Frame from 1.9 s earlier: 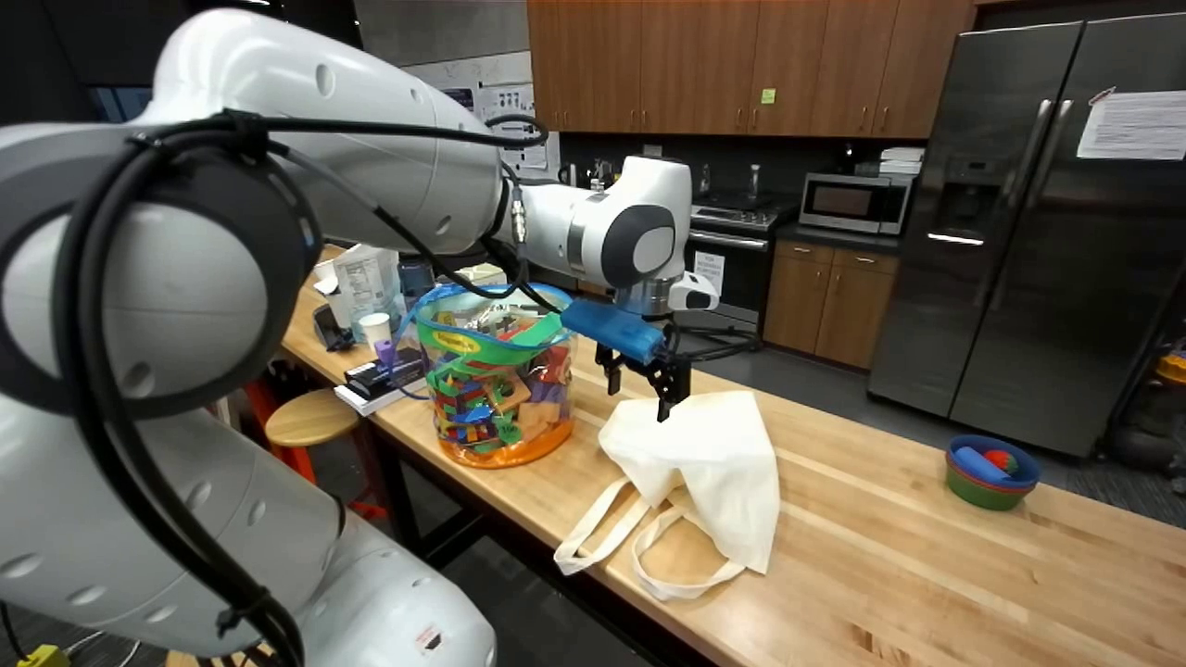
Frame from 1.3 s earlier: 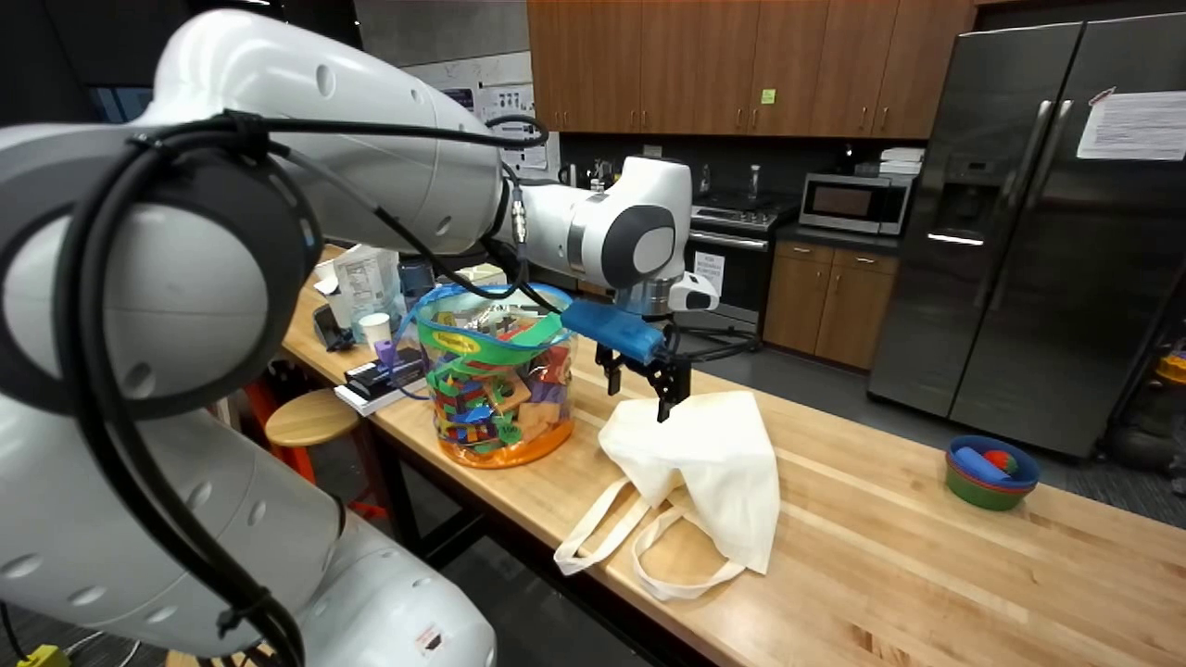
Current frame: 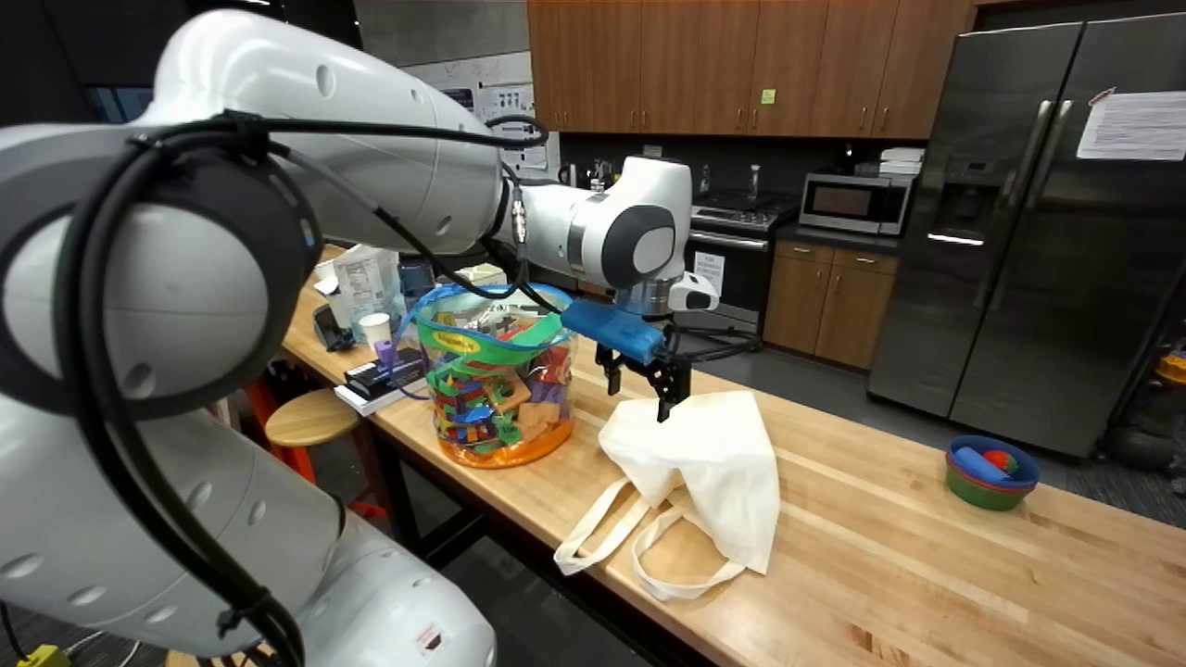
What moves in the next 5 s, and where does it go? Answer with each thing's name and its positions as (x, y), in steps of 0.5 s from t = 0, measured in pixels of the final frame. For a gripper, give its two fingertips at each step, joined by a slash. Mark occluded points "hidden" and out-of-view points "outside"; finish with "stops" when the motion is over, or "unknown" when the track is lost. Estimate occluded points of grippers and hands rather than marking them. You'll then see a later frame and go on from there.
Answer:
gripper: (661, 420)/(616, 396) (659, 406)/(612, 386) (651, 370)/(604, 363) (643, 410)/(597, 402) (637, 442)/(590, 437) (640, 457)/(591, 463) (649, 450)/(603, 468) (660, 446)/(619, 471) (659, 461)/(635, 474) (645, 446)/(642, 446) (638, 427)/(635, 426)

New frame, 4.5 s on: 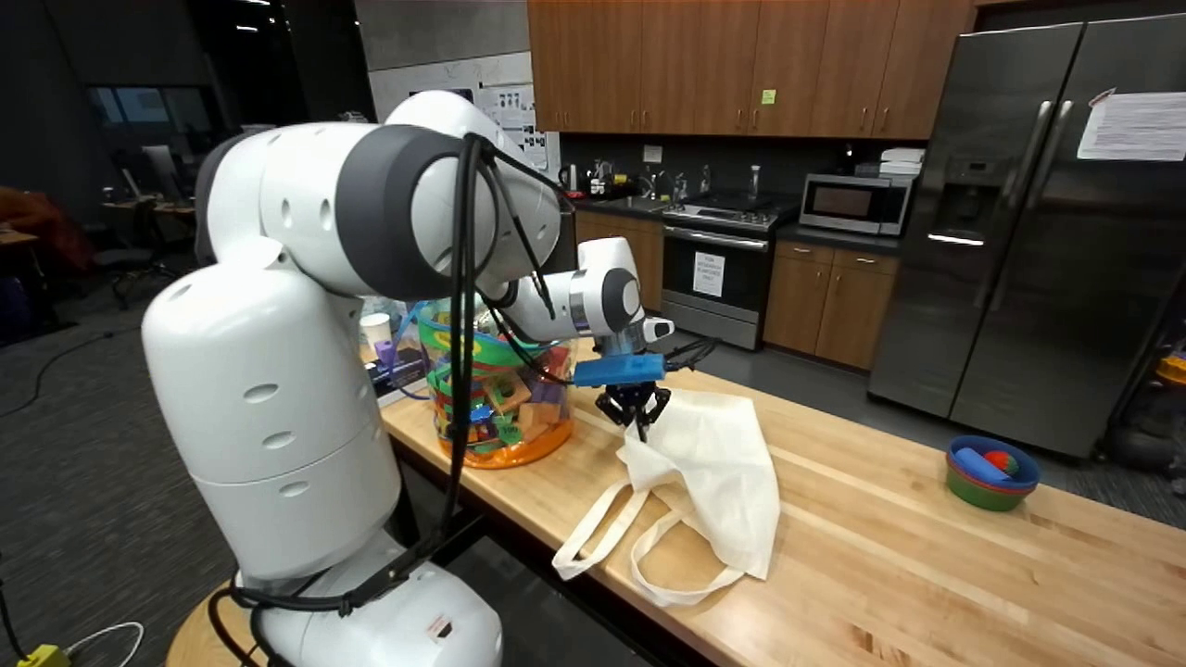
cream canvas tote bag: (700, 474) (688, 479) (700, 494) (729, 531) (768, 570) (806, 594) (822, 583) (809, 543) (782, 499) (740, 465) (686, 430)
gripper: (643, 444)/(640, 444) (638, 426)/(636, 425) (656, 422)/(654, 421) (682, 462)/(680, 461) (712, 518)/(710, 515) (748, 554)/(746, 552) (782, 523)/(779, 520) (763, 439)/(760, 438) (739, 424)/(736, 423) (701, 403)/(699, 403) (647, 361)/(645, 361)

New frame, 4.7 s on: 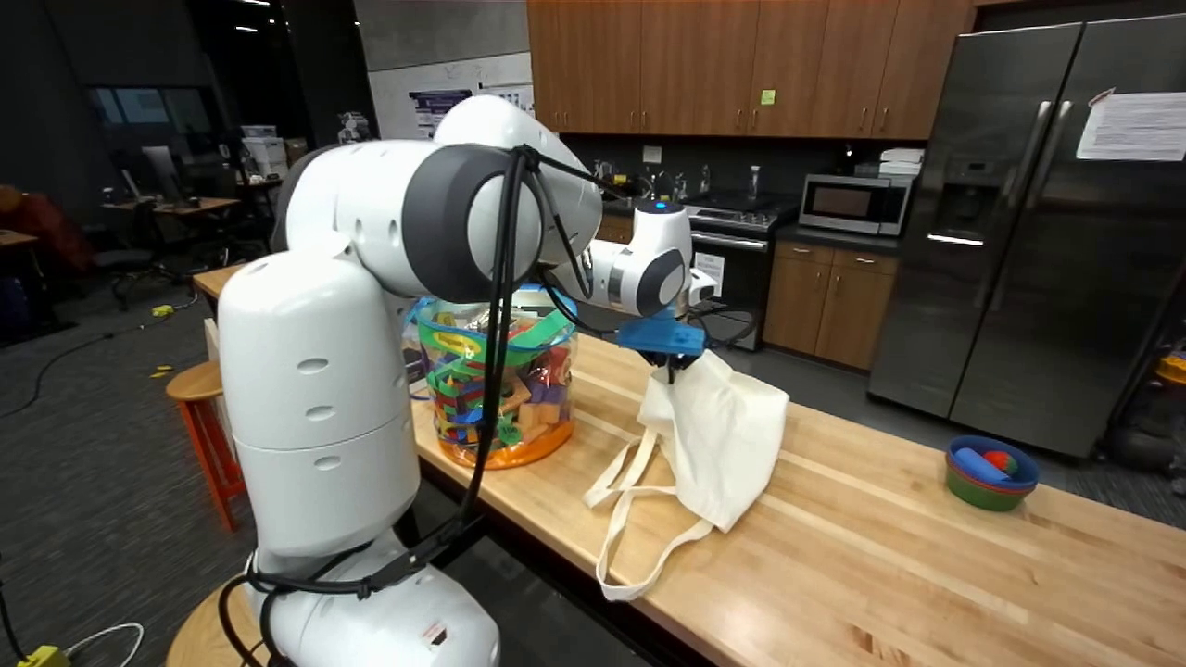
cream canvas tote bag: (708, 443) (666, 418) (647, 391) (643, 354) (632, 309) (620, 264) (578, 231) (533, 236) (538, 261) (555, 294) (558, 305)
gripper: (671, 380)/(668, 380) (644, 351)/(642, 351) (650, 320)/(648, 320) (649, 277)/(647, 277) (621, 227)/(619, 227) (608, 179)/(605, 180) (559, 145)/(557, 146) (498, 152)/(495, 153) (473, 203)/(471, 204) (478, 292)/(476, 292) (480, 353)/(477, 352)

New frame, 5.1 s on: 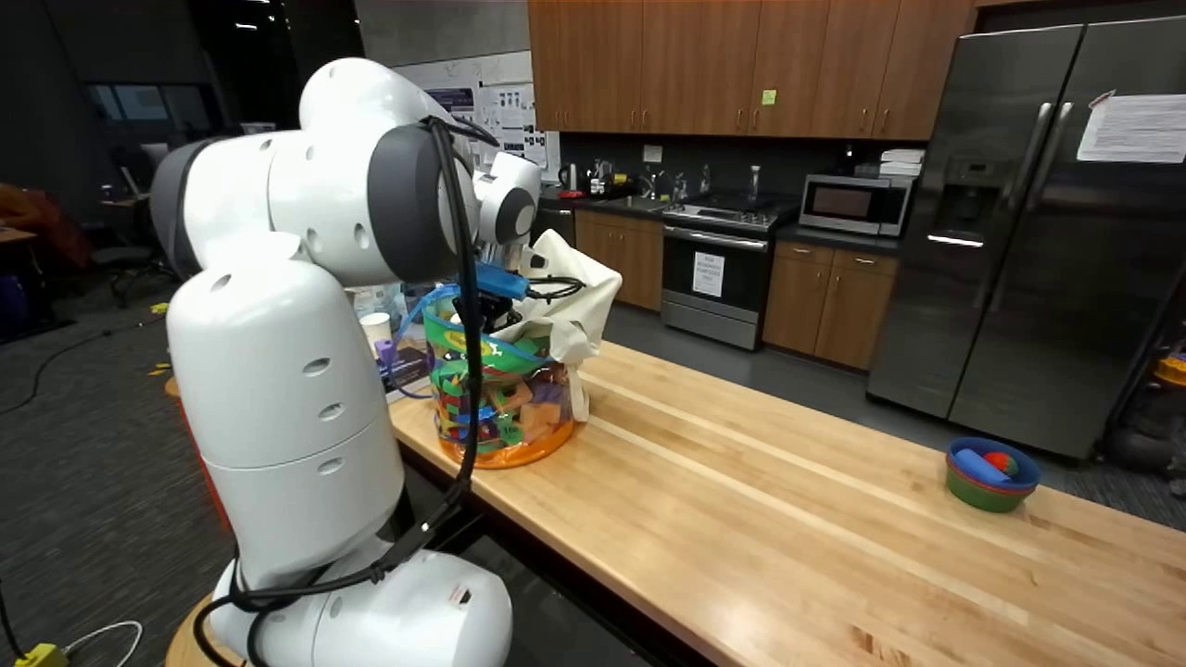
cream canvas tote bag: (558, 306) (563, 307) (582, 309) (591, 315) (621, 341) (638, 396) (644, 430) (646, 454) (656, 477) (683, 508) (733, 545)
clear tub of colorful toys: (498, 378) (504, 381) (524, 385) stops
gripper: (480, 353)/(478, 352) (488, 358)/(486, 358) (520, 354)/(518, 354) (553, 310)/(551, 310) (603, 290)/(601, 290) (625, 342)/(623, 342) (582, 429)/(580, 428) (577, 488)/(575, 487) (594, 527)/(592, 525) (620, 562)/(619, 560) (673, 619)/(671, 616)

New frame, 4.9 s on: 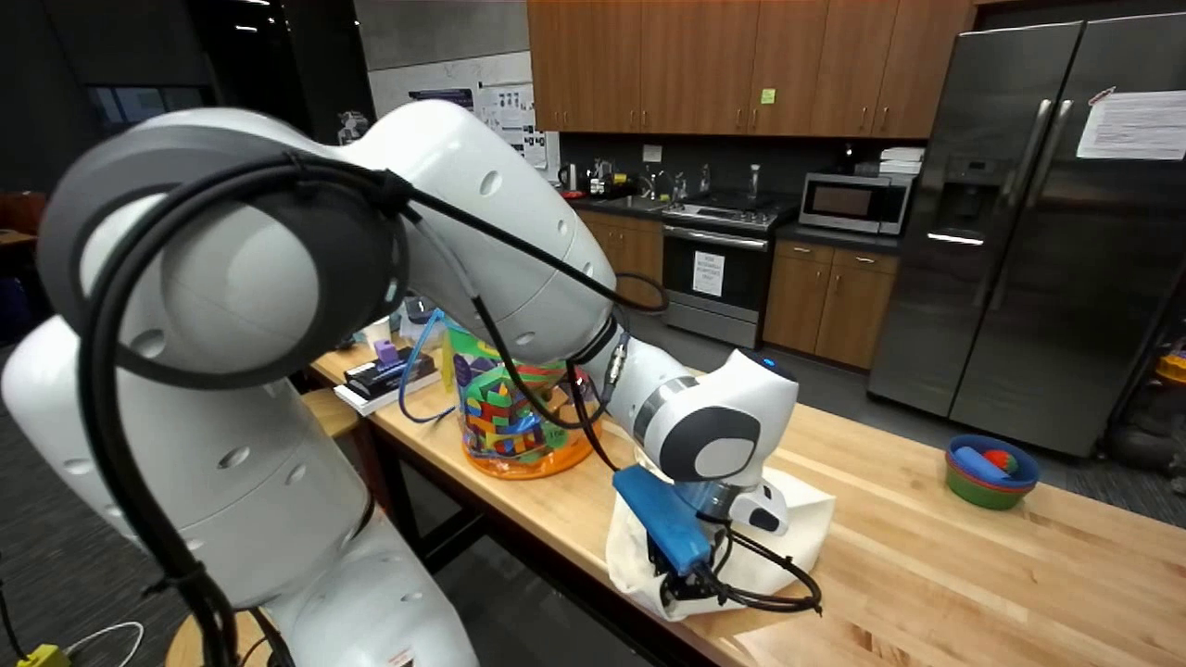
cream canvas tote bag: (717, 535) (776, 568) (827, 532) (840, 512) (850, 493) (841, 471) (782, 434) (725, 402) (714, 410) (691, 439) (693, 475)
gripper: (659, 605)/(657, 602) (719, 648)/(717, 645) (775, 598)/(772, 595) (778, 527)/(775, 525) (777, 483)/(774, 481) (761, 434)/(759, 434) (717, 386)/(714, 386) (667, 362)/(665, 362) (651, 397)/(649, 397) (632, 473)/(630, 473) (645, 518)/(643, 516)

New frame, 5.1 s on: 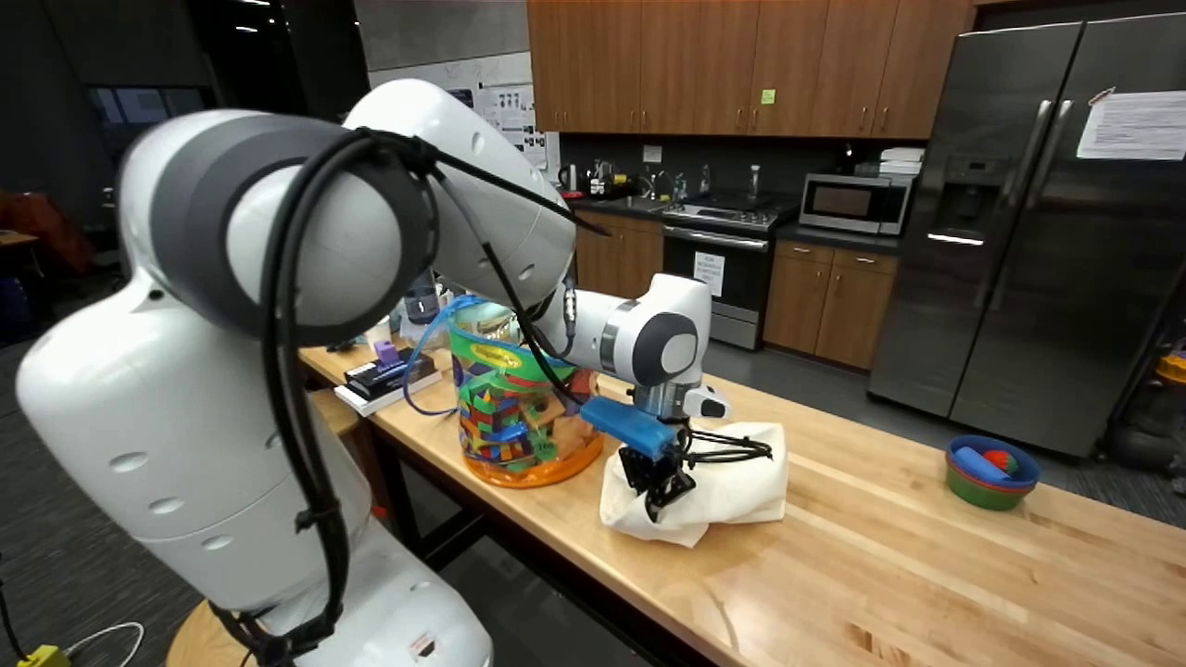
cream canvas tote bag: (693, 480) (721, 521) (752, 574) (792, 539) (820, 503) (821, 471) (813, 443) (786, 422) (713, 395) (684, 391) (698, 408)
gripper: (648, 523)/(646, 521) (669, 565)/(667, 563) (691, 632)/(688, 629) (727, 580)/(725, 578) (741, 469)/(739, 468) (756, 419)/(753, 419) (758, 385)/(755, 385) (732, 372)/(729, 372) (662, 348)/(660, 349) (632, 347)/(630, 348) (656, 383)/(654, 383)

